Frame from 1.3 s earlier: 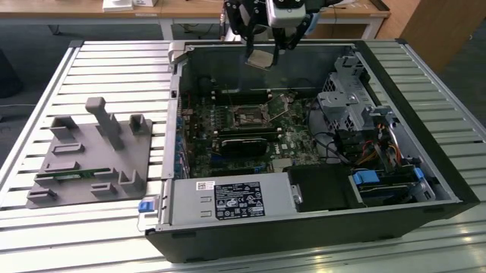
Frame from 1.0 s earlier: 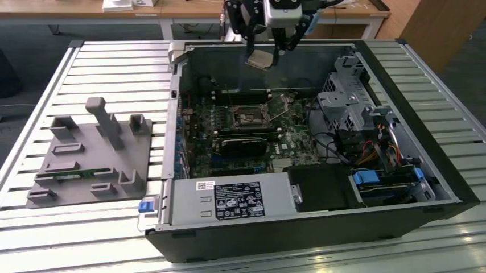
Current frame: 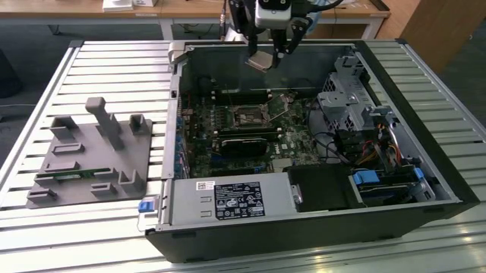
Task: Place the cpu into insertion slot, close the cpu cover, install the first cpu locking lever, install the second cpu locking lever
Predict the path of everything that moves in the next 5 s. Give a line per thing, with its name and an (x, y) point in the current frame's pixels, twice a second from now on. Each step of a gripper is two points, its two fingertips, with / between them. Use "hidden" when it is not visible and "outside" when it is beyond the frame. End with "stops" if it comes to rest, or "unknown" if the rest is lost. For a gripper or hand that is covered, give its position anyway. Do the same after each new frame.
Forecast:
gripper: (273, 73)/(253, 64) (274, 74)/(254, 64) (274, 75)/(255, 64) (273, 76)/(256, 64) (273, 77)/(257, 65) (273, 78)/(258, 66) (273, 80)/(258, 67) (272, 81)/(259, 67) stops

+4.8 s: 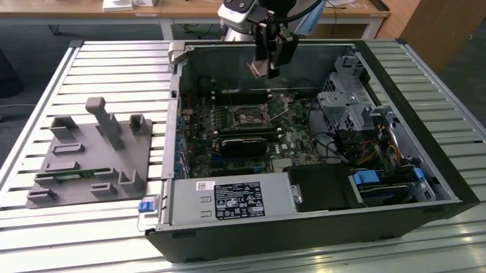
silver CPU chip: (261, 68) (261, 70) (261, 71) (262, 72) (262, 75) (262, 76) (262, 78) (262, 79) (261, 81) (260, 83) (259, 86)
gripper: (271, 84)/(261, 69) (271, 85)/(262, 70) (270, 86)/(263, 71) (269, 88)/(263, 74) (269, 91)/(263, 76) (269, 93)/(263, 78) (269, 94)/(263, 80) (268, 96)/(263, 81) (268, 97)/(263, 82) (267, 99)/(262, 85) (266, 101)/(261, 86)

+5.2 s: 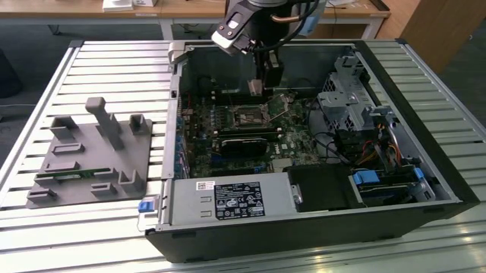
silver CPU chip: (259, 86) (258, 89) (258, 89) (257, 90) (255, 91) (255, 92) (255, 93) (255, 94) (254, 94) stops
gripper: (266, 102)/(261, 88) (265, 104)/(261, 90) (265, 104)/(260, 90) (264, 104)/(259, 90) (262, 106)/(258, 92) (262, 107)/(257, 93) (262, 107)/(257, 93) (261, 108)/(257, 94) (261, 109)/(257, 95) stops

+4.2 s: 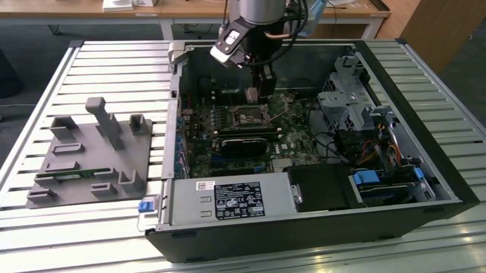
silver CPU chip: (254, 95) (254, 97) (253, 99) (253, 100) (252, 102) (252, 104) (251, 106) (250, 109) stops
gripper: (261, 109)/(257, 95) (261, 111)/(257, 97) (261, 113)/(256, 99) (259, 115)/(255, 102) (258, 117)/(255, 103) (258, 118)/(254, 104) (256, 120)/(253, 106) (255, 122)/(252, 109) (255, 124)/(252, 110) stops

